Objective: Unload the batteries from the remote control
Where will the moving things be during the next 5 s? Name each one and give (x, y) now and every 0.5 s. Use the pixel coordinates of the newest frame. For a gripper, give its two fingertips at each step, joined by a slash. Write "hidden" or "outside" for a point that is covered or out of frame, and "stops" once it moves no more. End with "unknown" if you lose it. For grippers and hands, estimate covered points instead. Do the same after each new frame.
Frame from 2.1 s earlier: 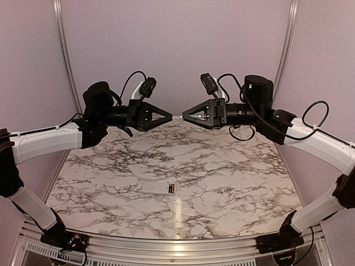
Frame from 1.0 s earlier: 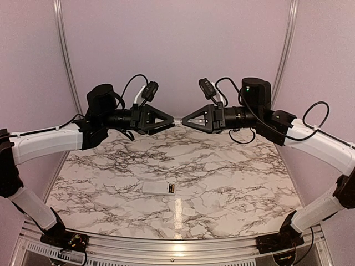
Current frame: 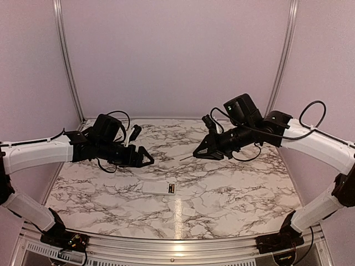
white remote control: (159, 188) (159, 188) (160, 188) (166, 189) (170, 189) stops
clear-handled screwdriver: (196, 155) (185, 166) (183, 171) (184, 172) (187, 174) (188, 176) (189, 177) (190, 178) stops
black and gold battery: (170, 188) (170, 188) (171, 188) (178, 188) (181, 187) (183, 188) stops
black and gold battery: (173, 188) (173, 188) (173, 188) (181, 188) (184, 187) (186, 188) stops
robot's left gripper: (140, 162)/(154, 162) (137, 179)/(149, 180) (138, 186)/(149, 187) (148, 190)/(157, 192) (151, 192)/(160, 193) (154, 190)/(163, 191) stops
robot's right gripper: (194, 155)/(196, 155) (182, 166)/(184, 167) (181, 173)/(183, 173) (182, 173)/(184, 174) (186, 176)/(188, 176) (185, 178)/(188, 178) (188, 179)/(190, 179) (188, 181)/(190, 181) stops

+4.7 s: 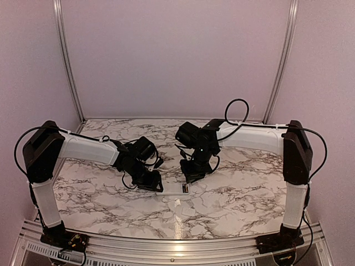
clear-handled screwdriver: (190, 179) (190, 180) (193, 180) (193, 181) (194, 181) (193, 181) (193, 182) (195, 184) stops

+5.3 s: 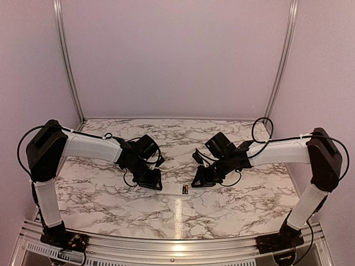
clear-handled screwdriver: (195, 185) (196, 185) (196, 185) (196, 186) (197, 186) (196, 185) (193, 179) (195, 177) (195, 174) (198, 156) (213, 150)
black and gold battery: (184, 190) (184, 190) (184, 190) (184, 190) (184, 190) (184, 189) (184, 185) (186, 183) (185, 183) stops
robot's left gripper: (156, 188)/(161, 189) (156, 188)/(161, 189) (156, 188)/(162, 189) (156, 188)/(162, 189) (156, 188)/(162, 189) (156, 188)/(162, 189) (156, 188)/(162, 189) (156, 188)/(162, 189) (156, 188)/(162, 189) (149, 187)/(164, 191) (151, 174)/(166, 187)
robot's right gripper: (192, 186)/(194, 186) (193, 186)/(194, 187) (193, 186)/(195, 186) (193, 186)/(195, 186) (194, 187)/(195, 188) (194, 185)/(195, 185) (190, 179)/(192, 179) (193, 178)/(195, 178) (193, 176)/(194, 176) (194, 157)/(196, 157) (210, 149)/(212, 149)

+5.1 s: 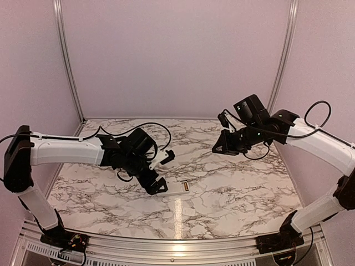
white remote control: (172, 188) (172, 188) (173, 188) (169, 189) (161, 196) (154, 206) stops
clear-handled screwdriver: (215, 150) (217, 159) (212, 163) (211, 161) (208, 163) (198, 172) (185, 180) (180, 180) (177, 185) (174, 191) (173, 194)
black and gold battery: (186, 187) (186, 187) (187, 187) (183, 187) (174, 193) (167, 203) stops
robot's left gripper: (154, 174)/(166, 190) (161, 179)/(168, 198) (162, 183)/(167, 199) (163, 185)/(166, 197) (147, 195)/(151, 208) (143, 203)/(147, 216) (139, 192)/(150, 212) (128, 182)/(146, 191) (130, 191)/(148, 196) (128, 196)/(147, 198) (127, 197)/(145, 198)
robot's right gripper: (213, 151)/(215, 151) (214, 159)/(216, 160) (210, 164)/(212, 164) (209, 161)/(211, 161) (207, 161)/(209, 161) (193, 176)/(195, 175) (182, 181)/(184, 181) (178, 181)/(180, 181) (171, 196)/(174, 195) (169, 196)/(172, 195) (172, 196)/(174, 195)

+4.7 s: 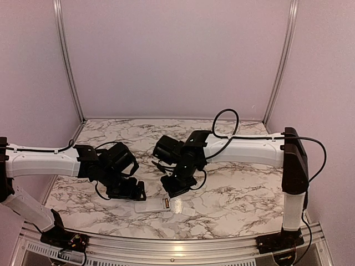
white remote control: (153, 205) (153, 205) (153, 205) (153, 205) (153, 205) (157, 206) (158, 206) (158, 206) (159, 204) stops
clear-handled screwdriver: (172, 193) (174, 194) (172, 192) (172, 194) (173, 194) (175, 193) (175, 193) (175, 194) (176, 194) (178, 195) (180, 195)
black and gold battery: (167, 203) (167, 203) (167, 203) (167, 203) (168, 203) (171, 203) (172, 203) stops
robot's left gripper: (127, 197)/(146, 198) (126, 198)/(145, 199) (126, 199)/(144, 200) (128, 200)/(145, 201) (128, 201)/(145, 202) (133, 207)/(147, 208) (139, 210)/(151, 210) (141, 211)/(153, 210) (142, 205)/(152, 202) (144, 207)/(152, 204) (145, 203)/(152, 200)
robot's right gripper: (171, 196)/(173, 195) (173, 196)/(175, 195) (170, 195)/(172, 194) (171, 197)/(173, 196) (171, 196)/(173, 195) (175, 196)/(177, 195) (174, 196)/(176, 195) (174, 196)/(176, 195) (176, 198)/(178, 197) stops

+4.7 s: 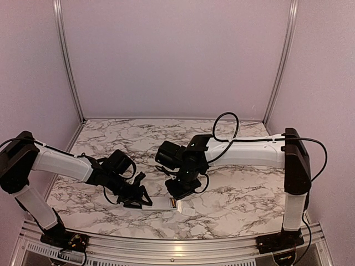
white remote control: (160, 203) (161, 201) (162, 198) (163, 196) (164, 195) stops
clear-handled screwdriver: (179, 196) (180, 195) (182, 195) (183, 193) (184, 192) (183, 194) (185, 195) (188, 193) (190, 193) stops
black and gold battery: (174, 203) (175, 202) (176, 202) (176, 200) (176, 200) (177, 199) (177, 199) stops
robot's left gripper: (144, 207)/(152, 204) (147, 199)/(153, 197) (150, 193)/(152, 192) (151, 191)/(154, 190) (151, 190)/(154, 189) (152, 190)/(154, 189) (152, 190)/(155, 189) (153, 190)/(155, 189) stops
robot's right gripper: (177, 198)/(179, 197) (179, 198)/(181, 197) (180, 197)/(182, 196) (181, 196)/(183, 195) (182, 193)/(184, 192) (181, 196)/(183, 196) (183, 197)/(185, 197) (187, 194)/(189, 195) stops

